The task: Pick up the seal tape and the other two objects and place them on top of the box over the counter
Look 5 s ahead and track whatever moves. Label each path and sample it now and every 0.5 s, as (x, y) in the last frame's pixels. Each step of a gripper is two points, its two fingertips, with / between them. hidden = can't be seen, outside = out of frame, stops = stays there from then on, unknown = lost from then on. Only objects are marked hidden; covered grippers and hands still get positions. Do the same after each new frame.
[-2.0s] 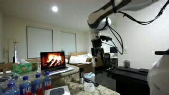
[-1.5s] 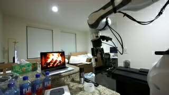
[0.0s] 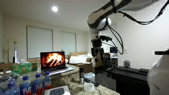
gripper: (103, 60)/(97, 62) (94, 60)/(89, 63) (87, 70)/(82, 74) (84, 75)/(81, 79) (80, 86)/(73, 89) (82, 87)/(73, 90) (89, 75)/(82, 78) (94, 75)/(87, 79) (92, 81)/(85, 85) (89, 86)/(83, 91) (88, 89)/(83, 93)

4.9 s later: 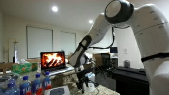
roll of clear tape: (89, 87) (88, 88) (87, 87) (76, 79) (59, 82) (54, 86) (55, 89) (56, 91) (58, 91) stops
gripper: (88, 89)/(83, 93) (85, 90)/(84, 92) (85, 90)/(84, 91) (73, 83)/(72, 84) (51, 84)/(49, 85) outside outside outside outside (53, 93)/(50, 94) (53, 92)/(51, 93)

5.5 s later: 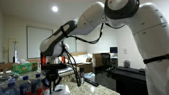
gripper: (53, 93)/(51, 93) (53, 92)/(46, 93) (55, 86)/(42, 88) (69, 70)/(56, 72) (90, 62)/(81, 65) (89, 62)/(81, 65) (89, 57)/(81, 59) (87, 60)/(79, 62) (84, 64)/(76, 65) (85, 64)/(77, 65) (86, 67)/(78, 68)

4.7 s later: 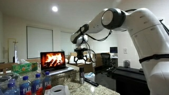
black and silver spray can: (82, 75) (82, 75) (82, 75) (82, 75) (83, 75) (77, 70) (71, 65) (56, 67) (51, 73) (53, 74) (55, 76)
gripper: (85, 65)/(78, 66) (86, 68)/(78, 69) (86, 69)/(79, 70) (85, 70)/(81, 71) (85, 70)/(81, 70) (84, 65)/(80, 65) (76, 58)/(71, 59) (59, 60)/(51, 61) (54, 66)/(46, 67) (56, 65)/(48, 67) (58, 67)/(50, 69)

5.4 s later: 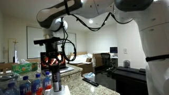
gripper: (58, 69)/(51, 71) (59, 69)/(51, 71) (57, 71)/(50, 73) (58, 71)/(51, 72) (58, 71)/(51, 72) (59, 70)/(49, 72) (60, 68)/(48, 70) (68, 56)/(57, 56) (91, 56)/(81, 57) (95, 60)/(86, 61) (95, 59)/(87, 61)

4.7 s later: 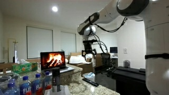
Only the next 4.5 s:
gripper: (95, 59)/(86, 61) (95, 61)/(87, 63) (94, 69)/(88, 72) (94, 71)/(90, 74) (94, 71)/(89, 75) (93, 77)/(88, 81) (94, 83)/(88, 86) (93, 83)/(89, 86) (93, 84)/(89, 85) (91, 83)/(88, 85)

